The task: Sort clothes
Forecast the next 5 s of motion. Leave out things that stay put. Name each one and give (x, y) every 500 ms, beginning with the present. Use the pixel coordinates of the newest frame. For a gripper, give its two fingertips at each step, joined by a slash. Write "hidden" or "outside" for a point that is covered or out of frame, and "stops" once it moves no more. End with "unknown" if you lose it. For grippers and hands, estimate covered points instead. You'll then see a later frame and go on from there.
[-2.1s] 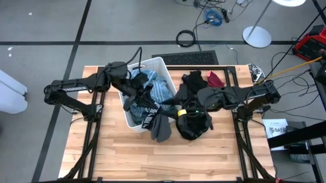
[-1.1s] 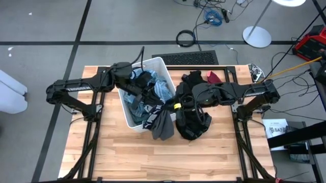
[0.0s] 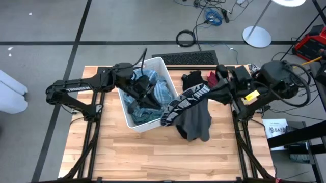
gray Puma boxer briefs: (190, 111) (191, 112) (192, 112) (192, 110) (192, 109) (193, 108) (183, 100) (172, 92) (162, 84) (165, 115) (187, 132)
robot's left gripper: (161, 106)/(160, 108) (165, 99)/(163, 107) (169, 105)/(167, 117) (172, 110)/(171, 122) (174, 109)/(173, 119) (171, 109)/(171, 109) (139, 60)/(139, 61) (136, 60)/(136, 60) (136, 83)/(136, 84) (139, 115)/(138, 115) (166, 137)/(165, 138)
robot's right gripper: (202, 95)/(202, 95) (204, 94)/(204, 94) (204, 95)/(204, 95) (204, 95)/(204, 95) (204, 96)/(204, 96) (205, 94)/(205, 94) (211, 58)/(211, 58) (199, 45)/(199, 45) (187, 71)/(187, 71) (194, 109)/(194, 109) (213, 126)/(213, 126)

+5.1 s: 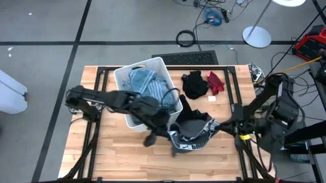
gray Puma boxer briefs: (192, 135) (183, 148) (172, 157) (174, 143) (182, 120) (175, 139) (172, 153) (168, 150) (164, 144) (162, 143) (161, 146)
white laundry basket: (148, 95) (148, 95) (148, 95) (148, 95) (148, 95) (147, 97) (146, 105) (145, 98) (137, 89) (134, 86) (134, 85)
robot's left gripper: (172, 136)/(172, 136) (160, 145)/(159, 145) (137, 162)/(137, 163) (160, 130)/(160, 130) (165, 113)/(165, 113) (154, 137)/(154, 137) (146, 152)/(146, 152) (141, 143)/(142, 143) (130, 116)/(130, 116) (140, 131)/(140, 131) (140, 151)/(140, 151)
robot's right gripper: (216, 126)/(216, 126) (203, 157)/(203, 157) outside (191, 138)/(191, 138) (202, 114)/(202, 114) (189, 148)/(189, 148) (187, 164)/(187, 164) (185, 163)/(185, 163) (183, 161)/(183, 161) (184, 163)/(184, 163) (180, 155)/(180, 155)

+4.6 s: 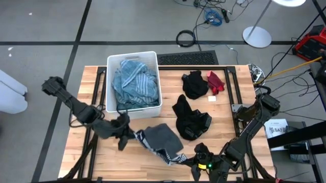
gray Puma boxer briefs: (161, 143) (162, 146) (171, 125) (167, 140) (165, 148) (167, 144) stops
robot's left gripper: (140, 135)/(140, 136) (143, 146)/(143, 146) (146, 123)/(146, 123) (142, 146)/(142, 146) (141, 154)/(141, 154) (143, 143)/(143, 143) (143, 141)/(144, 142) (141, 137)/(144, 140) (143, 129)/(144, 134) (143, 129)/(144, 133) (143, 126)/(144, 131)
robot's right gripper: (184, 162)/(184, 162) (179, 151)/(179, 151) (191, 115)/(191, 115) (187, 153)/(187, 153) (183, 161)/(183, 161) (189, 147)/(189, 147) (189, 141)/(190, 141) (188, 133)/(193, 132) (170, 134)/(173, 129) (163, 141)/(166, 131) (164, 143)/(166, 130)

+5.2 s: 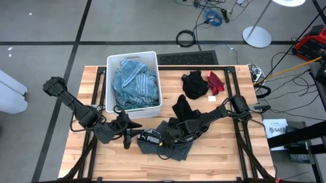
gray Puma boxer briefs: (166, 141) (167, 143) (166, 141) (162, 121) (150, 94) (133, 69) (139, 69) (141, 70) stops
robot's left gripper: (143, 126)/(144, 131) (143, 126)/(144, 131) (142, 126)/(144, 131) (138, 109)/(139, 113) (128, 83)/(131, 85) (116, 65)/(120, 69) (115, 65)/(118, 69) (114, 61)/(117, 63) (115, 62)/(118, 63) (117, 60)/(120, 62) (119, 60)/(122, 61)
robot's right gripper: (164, 141)/(167, 129) (168, 142)/(170, 137) (163, 141)/(163, 141) (158, 119)/(159, 119) (158, 72)/(158, 72) (133, 55)/(133, 55) (141, 62)/(141, 62) (147, 65)/(147, 65) (141, 69)/(143, 64) (152, 55)/(155, 47) (188, 69)/(192, 63)

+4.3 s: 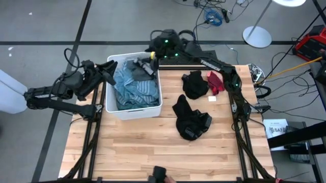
red sock with white tag: (214, 83) (214, 83) (214, 83) (214, 83) (214, 83) (215, 84) (211, 77) (192, 62) (183, 61) (203, 79) (211, 90)
red sock: (217, 82) (217, 82) (217, 82) (217, 82) (217, 82) (217, 83) (214, 78) (195, 66) (186, 68) (207, 83) (214, 93)
robot's left gripper: (116, 61)/(119, 62) (119, 61)/(122, 62) (119, 60)/(123, 61) (121, 60)/(124, 61) (123, 62)/(127, 63) (124, 64)/(127, 65) (120, 62)/(122, 64) (120, 63)/(123, 66) (123, 67)/(125, 69) stops
robot's right gripper: (143, 60)/(145, 52) (177, 62)/(180, 55) (199, 76)/(204, 70) (213, 86)/(219, 81) (210, 87)/(217, 83) (212, 90)/(215, 88) (216, 83)/(216, 83) (195, 65)/(195, 65) (172, 67)/(172, 67) (211, 81)/(211, 81) (212, 94)/(215, 93)

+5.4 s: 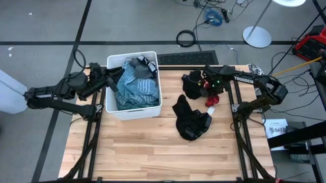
red sock with white tag: (210, 93) (202, 88) (194, 83) (183, 80) (170, 84) (163, 93) (161, 92) (159, 89) (156, 85) (141, 83) (134, 90)
robot's left gripper: (124, 67)/(126, 70) (124, 67)/(126, 70) (124, 68)/(127, 70) (139, 76)/(141, 78) (152, 79)/(152, 81) (161, 89)/(160, 91) (163, 93)/(162, 94) (163, 89)/(163, 89) (158, 84)/(158, 84) (135, 83)/(135, 83) (124, 97)/(125, 97)
robot's right gripper: (207, 97)/(213, 95) (207, 98)/(211, 97) (201, 97)/(202, 97) (184, 74)/(184, 74) (170, 87)/(170, 87) (163, 91)/(163, 91) (162, 88)/(162, 88) (163, 88)/(162, 87) (174, 76)/(175, 74) (183, 73)/(185, 70) (200, 69)/(204, 68)

